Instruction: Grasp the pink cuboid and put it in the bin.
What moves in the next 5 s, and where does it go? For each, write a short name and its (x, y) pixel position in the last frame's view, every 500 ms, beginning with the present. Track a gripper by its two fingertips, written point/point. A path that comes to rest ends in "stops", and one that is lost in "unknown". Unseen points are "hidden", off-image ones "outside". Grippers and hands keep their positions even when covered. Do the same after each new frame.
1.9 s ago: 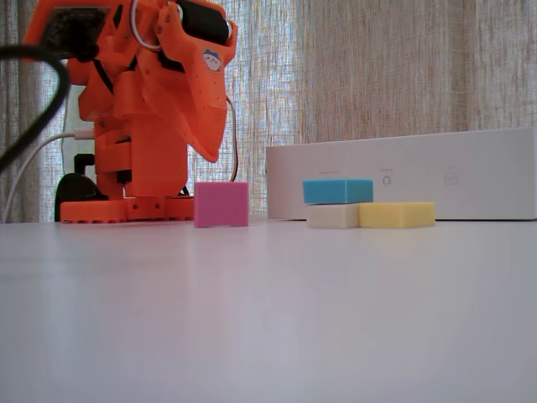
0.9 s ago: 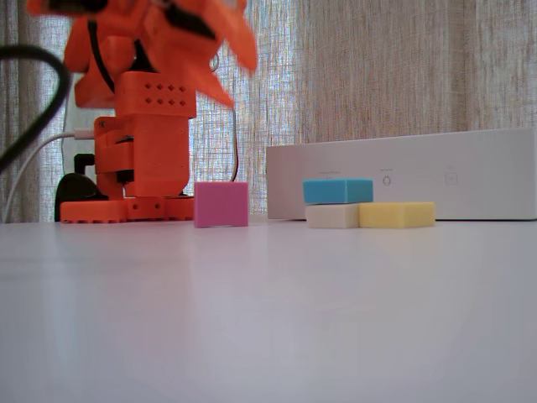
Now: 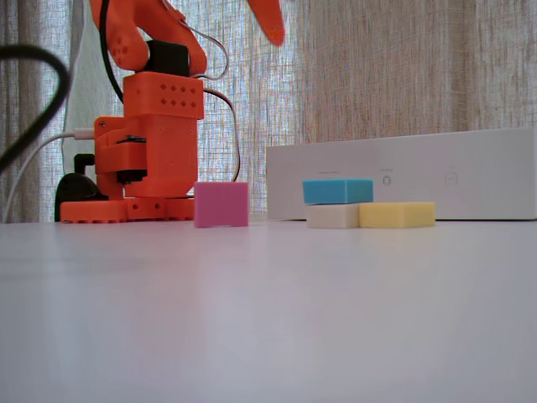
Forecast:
pink cuboid: (221, 204) (221, 204) (221, 204) (220, 204) (219, 203) (220, 200) hidden (364, 90) (359, 133) hidden hidden
orange gripper: (278, 44)/(300, 0) (235, 131)/(244, 114) (214, 175)/(223, 170) (216, 195)/(223, 195) (216, 200)/(218, 200) (216, 196)/(218, 196) outside (353, 96)/(377, 77) (347, 139)/(400, 105) outside (185, 66)/(208, 38)

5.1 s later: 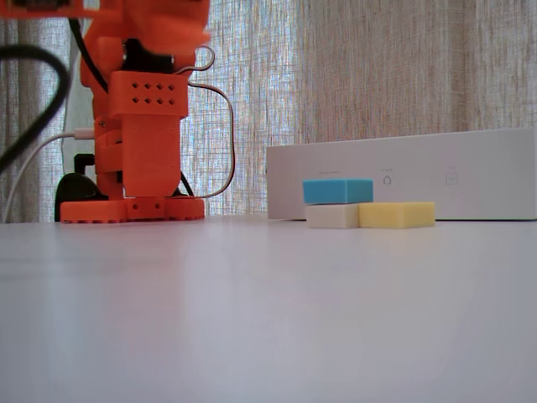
orange gripper: (185, 66)/(208, 38) (194, 154)/(202, 127) (194, 155)/(200, 139) (194, 156)/(198, 151) stops

